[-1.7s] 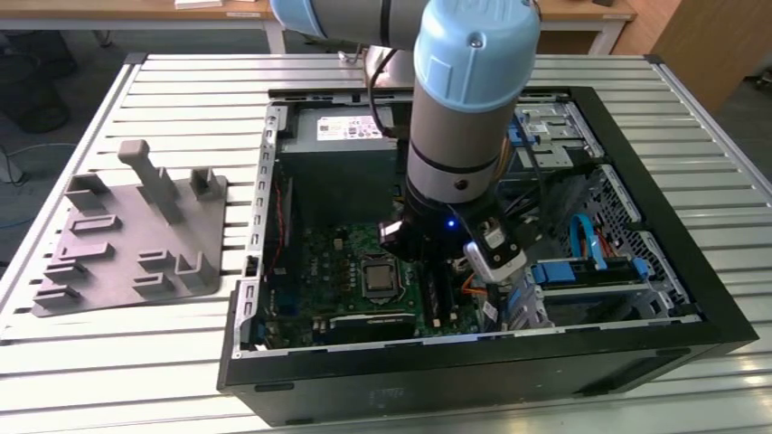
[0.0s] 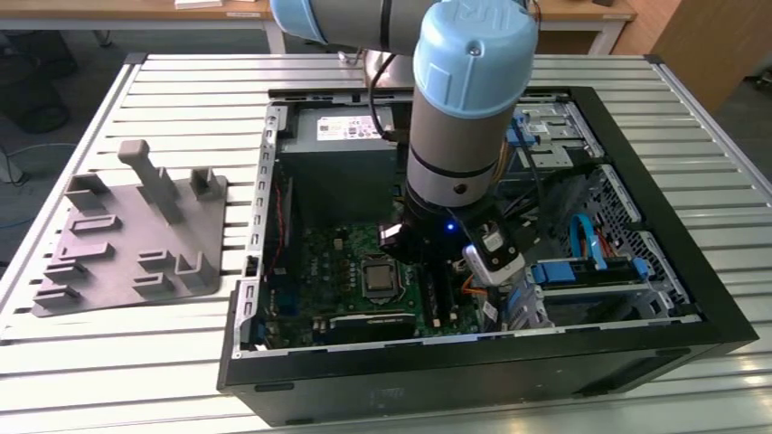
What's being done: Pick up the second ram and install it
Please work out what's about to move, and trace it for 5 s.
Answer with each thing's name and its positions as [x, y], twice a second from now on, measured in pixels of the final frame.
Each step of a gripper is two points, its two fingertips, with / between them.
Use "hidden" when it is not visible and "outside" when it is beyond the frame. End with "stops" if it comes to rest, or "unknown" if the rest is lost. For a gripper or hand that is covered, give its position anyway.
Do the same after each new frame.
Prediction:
gripper: [431, 275]/[428, 276] [431, 276]/[427, 277] [431, 277]/[427, 277] [432, 277]/[426, 277] [435, 273]/[426, 273] [437, 263]/[427, 264] [435, 252]/[432, 252] [435, 245]/[435, 245] stops

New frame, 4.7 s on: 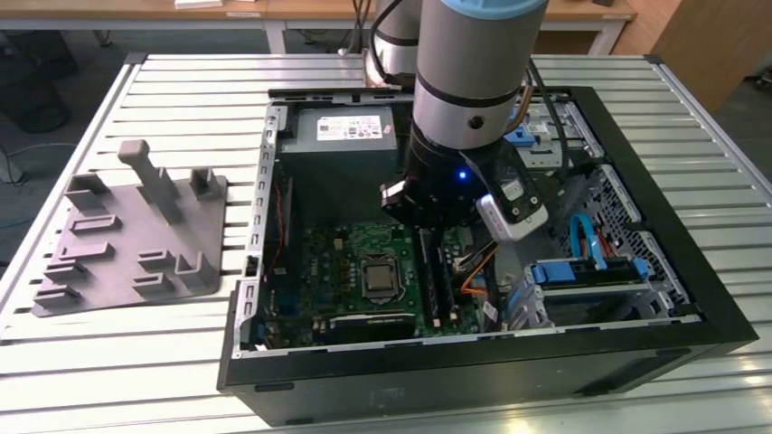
gripper: [435, 245]/[435, 245] [435, 245]/[434, 245] [433, 245]/[433, 245] [430, 236]/[430, 236] [427, 229]/[427, 229] [426, 231]/[426, 231] [425, 235]/[425, 235] [425, 236]/[425, 236] [426, 232]/[426, 232] [427, 238]/[427, 238] [430, 253]/[430, 253]

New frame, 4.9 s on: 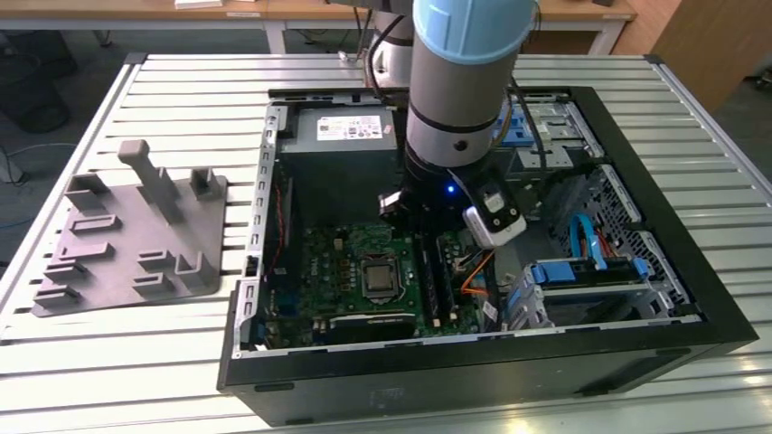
gripper: [429, 249]/[429, 249] [432, 265]/[432, 265] [434, 280]/[434, 280] [435, 292]/[435, 292] [435, 295]/[435, 295] [436, 292]/[436, 292] [435, 282]/[435, 282] [432, 266]/[432, 266] [431, 256]/[431, 256] [433, 246]/[433, 246] [434, 243]/[434, 243]

